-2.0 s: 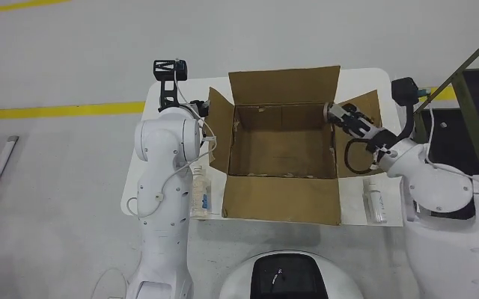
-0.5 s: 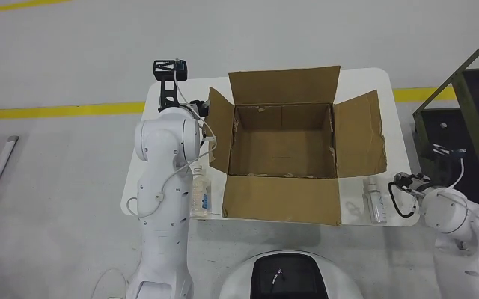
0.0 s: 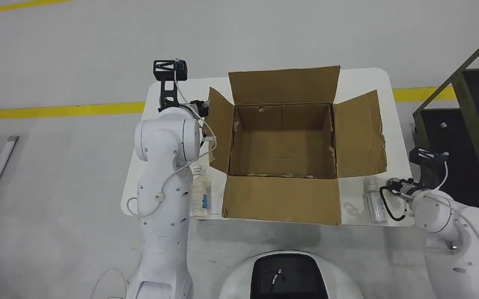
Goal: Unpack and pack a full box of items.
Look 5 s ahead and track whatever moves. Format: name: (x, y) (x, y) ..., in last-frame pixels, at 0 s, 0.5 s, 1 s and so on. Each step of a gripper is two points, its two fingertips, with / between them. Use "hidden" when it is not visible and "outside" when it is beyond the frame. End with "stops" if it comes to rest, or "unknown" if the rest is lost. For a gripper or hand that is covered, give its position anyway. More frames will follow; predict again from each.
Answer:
robot's left gripper: (161, 104)/(213, 104) (161, 104)/(213, 104) (161, 104)/(213, 104) (161, 104)/(213, 104) (160, 102)/(213, 103) (135, 128)/(186, 138) (156, 164)/(202, 178) (160, 163)/(204, 178) (176, 188)/(217, 201) (176, 194)/(214, 206) (179, 198)/(212, 207)
robot's right gripper: (396, 182)/(403, 185) (392, 184)/(403, 188) (393, 171)/(414, 179) (451, 100)/(452, 100) (381, 120)/(381, 120) (358, 127)/(359, 127) (345, 129)/(345, 129) (332, 127)/(332, 127) stops

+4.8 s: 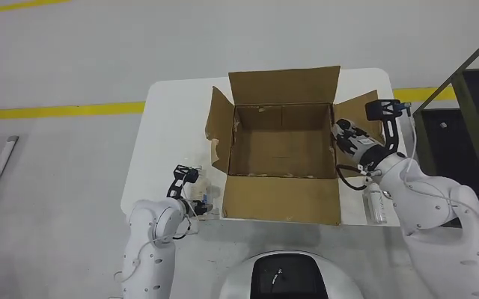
clear bottle with blue label: (199, 193) (197, 188) (180, 160) (181, 116) (232, 96) (258, 103) (278, 110) (284, 126) (281, 138) (277, 143) (278, 149)
robot's left gripper: (176, 197)/(214, 208) (187, 199)/(206, 204) (168, 171)/(190, 174) (165, 125)/(190, 129) (231, 108)/(254, 117) (246, 114)/(268, 123) (272, 112)/(294, 120) (269, 147)/(290, 148) (275, 148)/(296, 146) (266, 156)/(287, 154) (266, 161)/(287, 158)
robot's right gripper: (332, 126)/(332, 126) (329, 127)/(330, 127) (358, 108)/(360, 109) (374, 106)/(397, 117) (371, 109)/(400, 119) (364, 118)/(395, 127) (378, 116)/(380, 117) (383, 119)/(383, 119) (370, 117)/(371, 117) (362, 117)/(363, 117) (366, 116)/(366, 116)

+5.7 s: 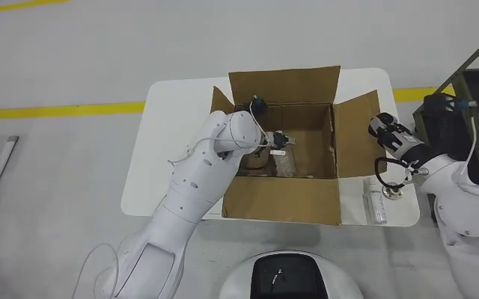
small white spray bottle: (376, 201) (376, 201) (376, 201) (376, 201) (376, 201) (376, 201) (376, 201) (375, 201) (375, 194) (389, 160) (402, 126)
robot's left gripper: (255, 149)/(296, 141) (264, 117)/(312, 128) (252, 110)/(300, 124) (252, 110)/(300, 124) (252, 110)/(300, 124) (252, 110)/(300, 124) (252, 110)/(300, 124) (252, 110)/(300, 124) (252, 110)/(300, 124) (232, 95)/(281, 112) (176, 96)/(229, 104)
robot's right gripper: (371, 119)/(371, 119) (392, 129)/(393, 129) (419, 164)/(420, 164) (417, 173)/(418, 173) (410, 216)/(428, 213) (370, 216)/(410, 209) (366, 208)/(391, 204) (363, 208)/(391, 205) (370, 207)/(380, 205) (400, 177)/(409, 180) (413, 125)/(419, 128)

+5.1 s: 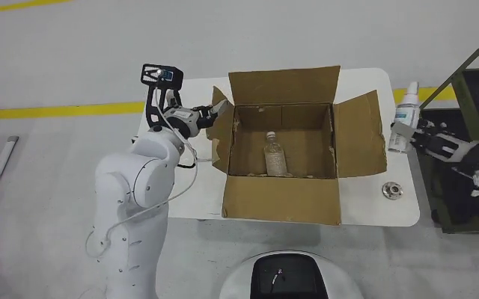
clear bottle with blue label: (275, 156) (275, 156) (275, 156) (275, 156) (273, 156) (262, 156) (256, 156) stops
small white spray bottle: (405, 120) (351, 130) (308, 138) (299, 140) (289, 148) (278, 150) (271, 151) (267, 151) stops
robot's right gripper: (393, 126)/(399, 128) (312, 149)/(323, 147) (303, 147)/(313, 145) (294, 140)/(303, 138) (286, 151)/(295, 149) (274, 157)/(282, 156) (265, 155)/(272, 154) (258, 153)/(281, 149) (300, 110)/(310, 109) (411, 110)/(412, 110) (417, 146)/(418, 146)

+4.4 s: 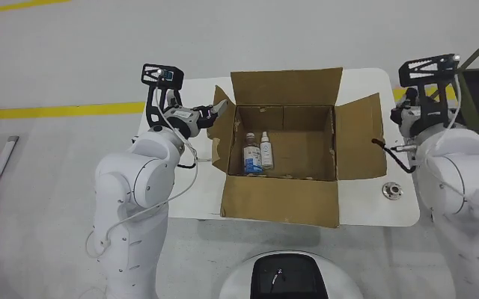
round metal flange: (392, 191) (392, 191) (392, 191) (392, 191) (392, 191) (392, 191) (392, 191) (392, 191) (396, 177) (384, 155) (336, 153)
robot's right gripper: (403, 97)/(404, 97) (417, 147)/(418, 146) (406, 155)/(407, 155) (414, 186)/(425, 182) (393, 197)/(422, 187) (390, 194)/(411, 188) (385, 194)/(405, 188) (386, 194)/(402, 190) (391, 185)/(398, 184) (414, 135)/(418, 137) (352, 137)/(356, 136)

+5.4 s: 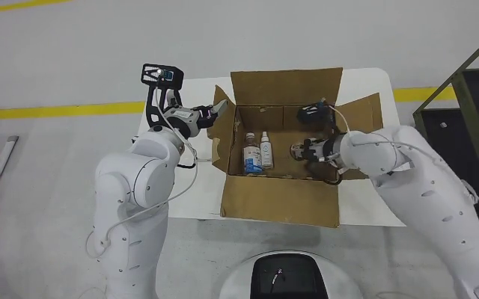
robot's left gripper: (176, 96)/(229, 104) (176, 96)/(229, 104) (176, 96)/(229, 104) (176, 96)/(229, 104) (176, 96)/(229, 104) (176, 96)/(229, 104) (176, 96)/(229, 104) (176, 96)/(229, 104) (176, 96)/(229, 104) (176, 97)/(229, 105) (193, 120)/(209, 127)
robot's right gripper: (297, 152)/(302, 151) (294, 156)/(299, 153) (274, 153)/(309, 139) (310, 115)/(344, 106) (398, 110)/(398, 110) (413, 120)/(413, 120) (391, 126)/(392, 126) (406, 117)/(406, 117) (366, 126)/(366, 126) (325, 137)/(326, 136) (312, 146)/(312, 146)

